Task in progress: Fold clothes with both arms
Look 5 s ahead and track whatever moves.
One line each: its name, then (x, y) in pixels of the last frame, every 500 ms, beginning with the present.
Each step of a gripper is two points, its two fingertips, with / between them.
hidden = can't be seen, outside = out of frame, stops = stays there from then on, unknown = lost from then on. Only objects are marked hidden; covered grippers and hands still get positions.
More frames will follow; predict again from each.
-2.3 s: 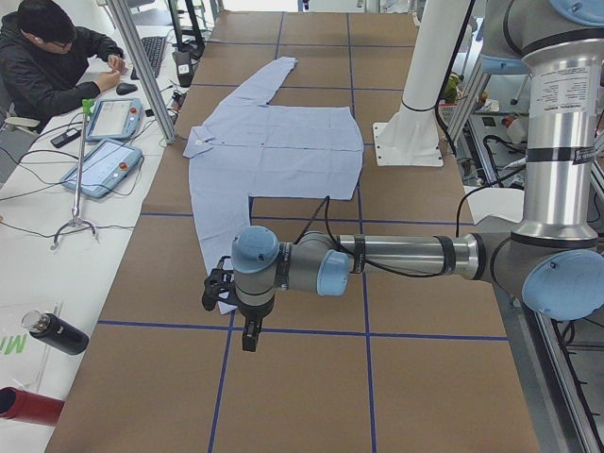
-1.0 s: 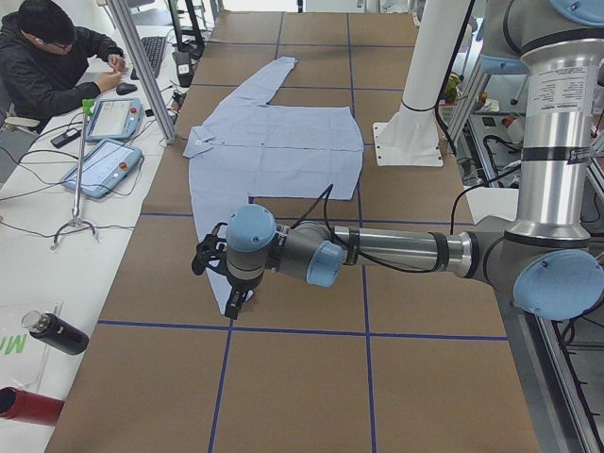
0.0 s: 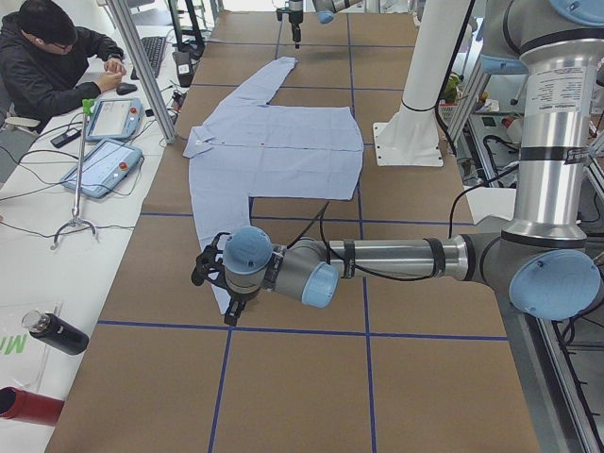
robot's right gripper: (298, 47)/(295, 40) (294, 59)/(291, 52) (292, 63)/(290, 56) (293, 64)/(291, 56) (293, 64)/(292, 58) (292, 63)/(291, 60) (292, 63)/(292, 61) (290, 61)/(290, 61) (287, 53)/(287, 52) (279, 45)/(278, 44) (266, 67)/(266, 67)

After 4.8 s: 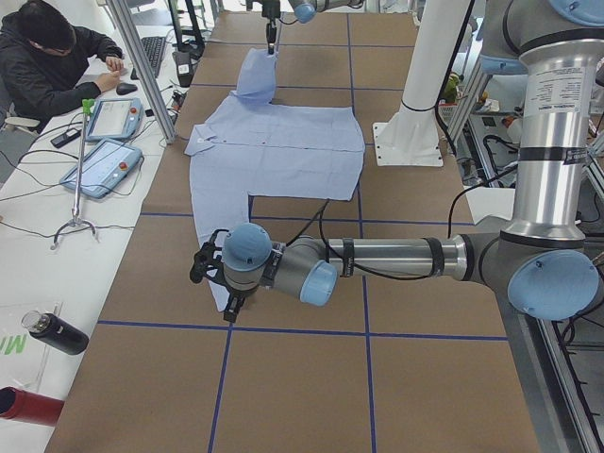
robot's left gripper: (234, 311)/(247, 279) (235, 310)/(248, 277) (235, 308)/(248, 275) (239, 304)/(251, 271) (239, 300)/(252, 268) (236, 296)/(249, 264) (233, 292)/(244, 260) (227, 299)/(237, 269) (227, 304)/(233, 276) (226, 301)/(231, 275) (226, 309)/(230, 282)
robot's right gripper: (272, 55)/(271, 55) (258, 87)/(258, 86) (263, 107)/(263, 107) (272, 120)/(272, 119) (275, 129)/(272, 125) (275, 129)/(271, 121) (271, 119)/(268, 109) (278, 99)/(276, 89) (282, 84)/(279, 74) (285, 77)/(281, 67) (285, 77)/(281, 66)

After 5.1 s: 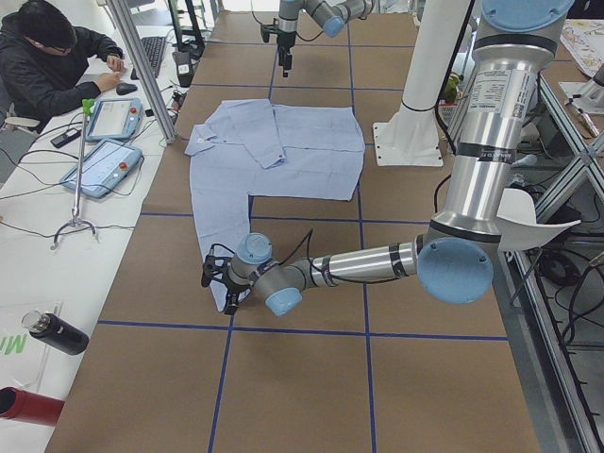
light blue long-sleeved shirt: (264, 167) (264, 167) (264, 167) (264, 167) (264, 166) (266, 164) (268, 159) (270, 155) (273, 152) stops
robot's left gripper: (227, 309)/(231, 282) (233, 305)/(237, 279) (236, 307)/(240, 281) (237, 308)/(240, 283) (237, 293)/(238, 287) (238, 279)/(238, 278) (233, 227)/(233, 226) (227, 160)/(227, 160) (239, 117)/(239, 116) (251, 115)/(251, 114) (268, 111)/(268, 110)
robot's right gripper: (285, 77)/(281, 66) (285, 77)/(281, 66) (285, 76)/(281, 66) (285, 76)/(281, 66) (286, 77)/(282, 66) (286, 77)/(282, 66) (291, 73)/(287, 62) (297, 67)/(295, 56) stops

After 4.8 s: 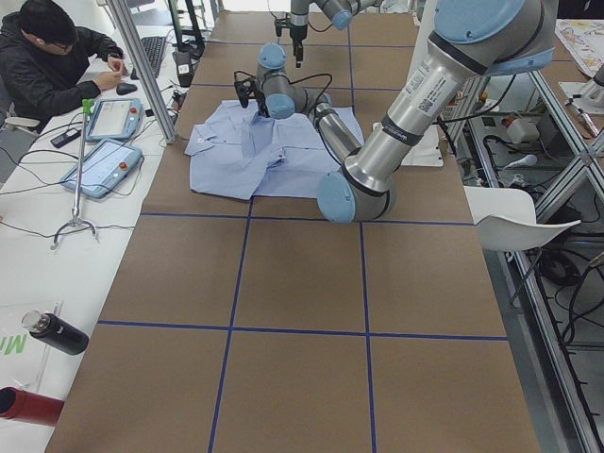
robot's left gripper: (261, 114)/(260, 114) (276, 108)/(275, 107) (277, 110)/(275, 104) (281, 114)/(275, 92) (287, 126)/(282, 105) (292, 139)/(289, 117) (296, 148)/(293, 126) (298, 152)/(294, 129) (299, 151)/(296, 128) (300, 148)/(297, 125) (301, 145)/(298, 122)
robot's right gripper: (299, 67)/(296, 56) (299, 67)/(296, 57) (298, 68)/(296, 57) (299, 68)/(297, 58) (301, 71)/(300, 62) (312, 83)/(312, 76) (327, 98)/(327, 91) (339, 106)/(339, 98) (344, 107)/(343, 98) (345, 108)/(344, 99) (348, 109)/(347, 100)

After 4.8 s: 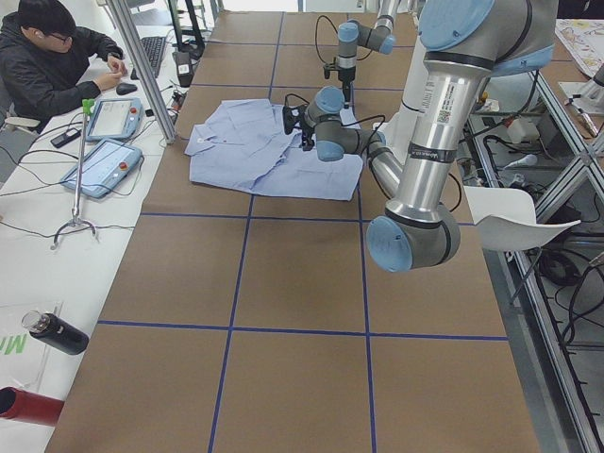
robot's left gripper: (301, 146)/(298, 123) (301, 144)/(299, 121) (302, 144)/(299, 120) (302, 144)/(299, 121) (302, 144)/(299, 121) (302, 143)/(299, 120) (303, 142)/(300, 119) (319, 163)/(314, 142) (342, 183)/(336, 164) (347, 193)/(340, 175) (348, 201)/(341, 184)

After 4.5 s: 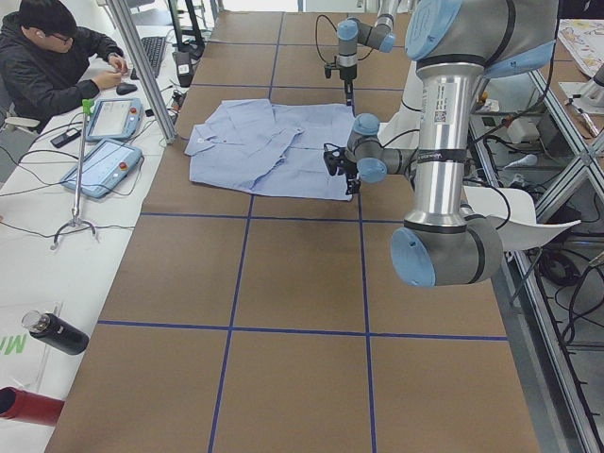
robot's left gripper: (347, 194)/(340, 176) (348, 201)/(341, 185) (348, 202)/(342, 188) (348, 203)/(342, 190) (348, 203)/(343, 191) (346, 197)/(344, 194) (344, 191)/(344, 190) (351, 177)/(350, 176) (370, 169)/(370, 169) (363, 163)/(362, 163) (337, 151)/(337, 151)
robot's right gripper: (349, 105)/(349, 105) (349, 105)/(349, 105) (349, 105)/(349, 105) (349, 105)/(349, 105) (349, 105)/(349, 105) (349, 105)/(349, 105) (349, 104)/(349, 104) (352, 95)/(352, 95) (365, 88)/(365, 88) (353, 83)/(353, 83) (336, 80)/(336, 79)

